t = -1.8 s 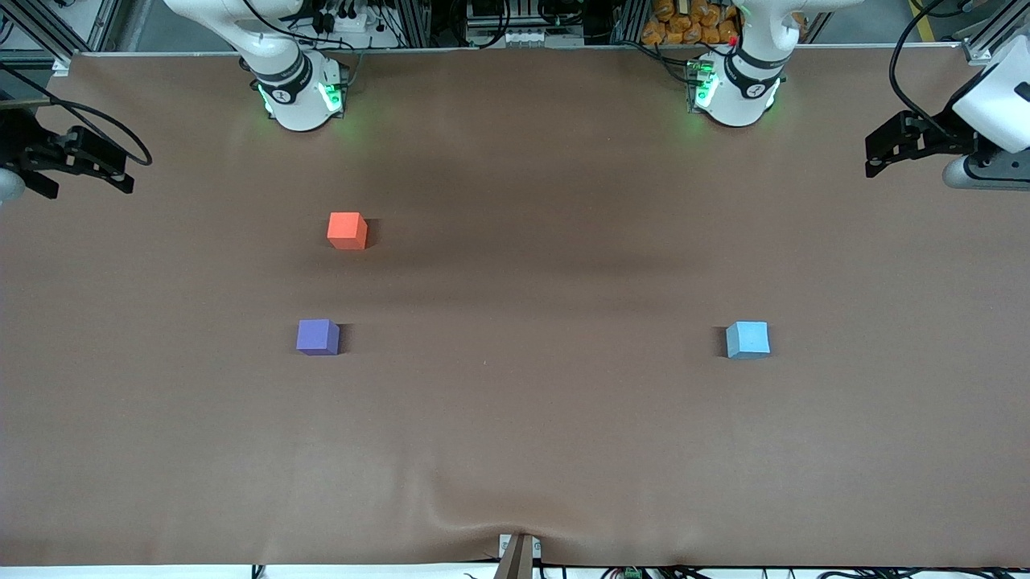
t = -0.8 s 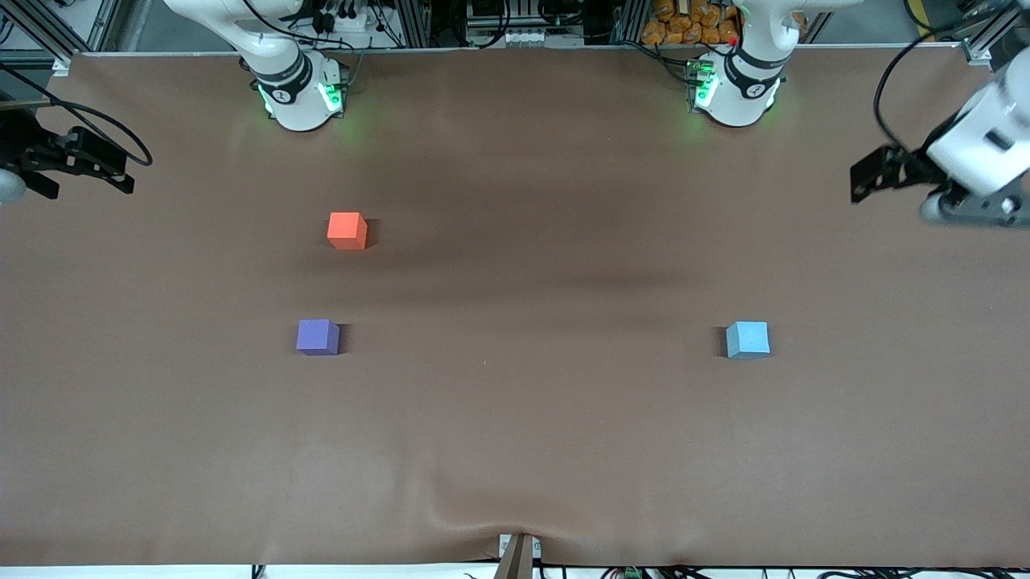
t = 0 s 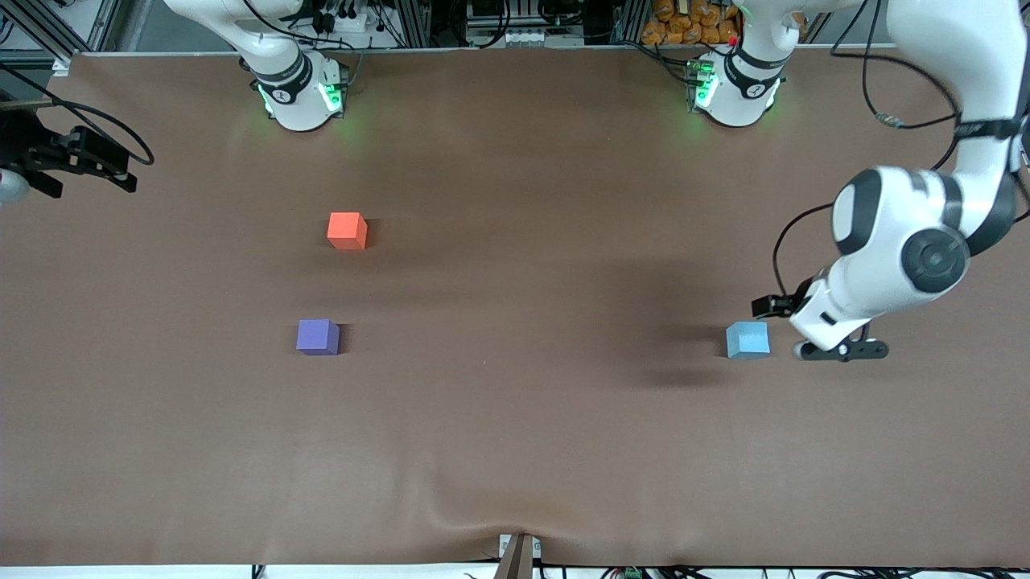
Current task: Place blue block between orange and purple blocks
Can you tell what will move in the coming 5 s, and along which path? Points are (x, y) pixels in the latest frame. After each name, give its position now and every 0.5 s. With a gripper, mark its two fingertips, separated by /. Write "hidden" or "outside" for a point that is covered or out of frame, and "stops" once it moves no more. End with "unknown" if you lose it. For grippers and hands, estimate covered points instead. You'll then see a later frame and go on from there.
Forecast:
light blue block: (747, 339) (747, 339) (747, 339) (749, 338) (749, 333) (687, 294) hidden hidden hidden hidden hidden
robot's left gripper: (761, 314)/(811, 312) (739, 336)/(784, 333) (725, 338)/(767, 335) (731, 348)/(757, 347) (738, 343)/(764, 341) (671, 304)/(700, 301) (572, 276)/(600, 274) (487, 262)/(512, 262) (482, 262)/(505, 263) (471, 263)/(511, 264) (470, 264)/(518, 264)

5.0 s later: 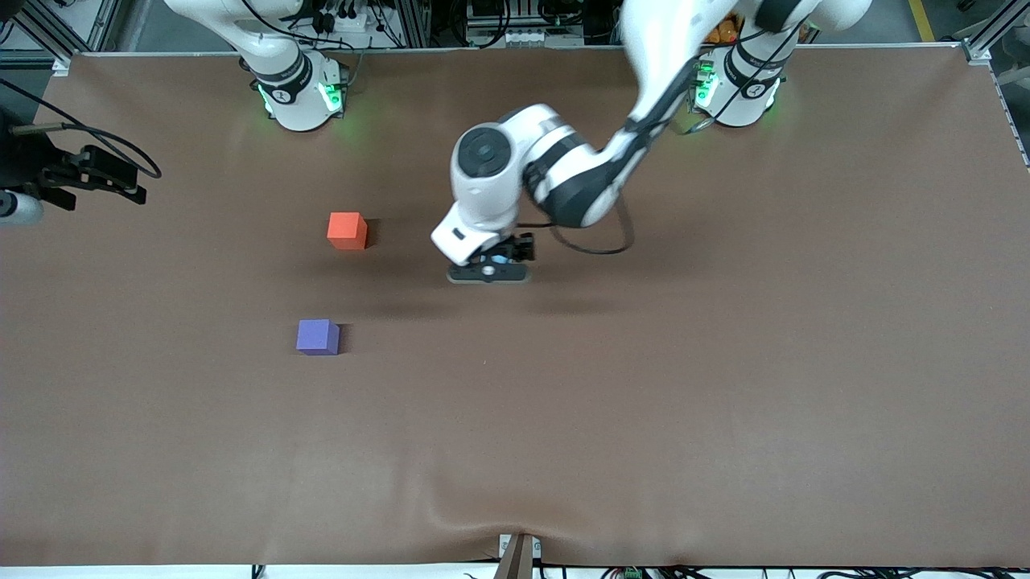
robot's left gripper: (468, 263)/(516, 263) (667, 326)/(723, 315) (749, 322)/(807, 316) (805, 272)/(867, 280) (839, 228)/(905, 238) (872, 161)/(945, 176) (873, 166)/(945, 180) stops
robot's right gripper: (77, 204)/(142, 198) (119, 224)/(180, 216) (198, 211)/(256, 206) (268, 223)/(323, 222) (366, 232)/(421, 229) (443, 257)/(491, 254) (462, 258)/(507, 253) (474, 250)/(516, 246) (474, 253)/(515, 253) (474, 253)/(514, 254) (487, 251)/(513, 252)

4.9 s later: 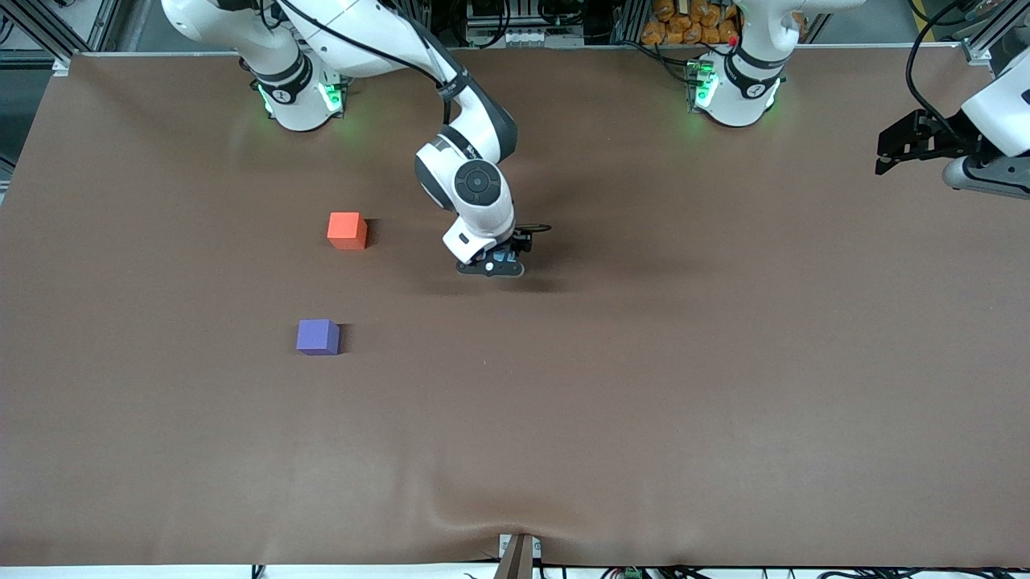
light blue block: (496, 257) (480, 266) (440, 278) (376, 287) (329, 284) (323, 283) (326, 282) stops
robot's right gripper: (483, 251)/(516, 252) (480, 257)/(505, 259) (435, 262)/(460, 265) (354, 281)/(380, 283) (318, 271)/(343, 272) (306, 273)/(329, 273) (310, 273)/(333, 273) (316, 274)/(338, 274) (322, 275)/(344, 275) (311, 272)/(350, 272) (281, 270)/(328, 267)

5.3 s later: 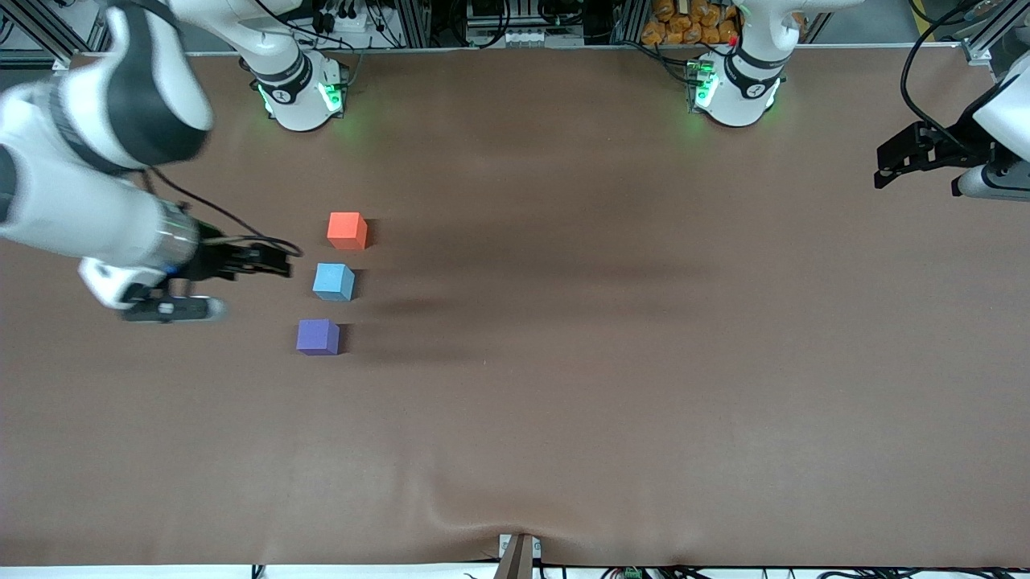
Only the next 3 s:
robot's right gripper: (234, 274)/(286, 271) (126, 252)/(187, 253) (67, 212)/(134, 218) (85, 190)/(152, 196) (65, 177)/(134, 184) (45, 181)/(111, 186) (49, 183)/(117, 182)

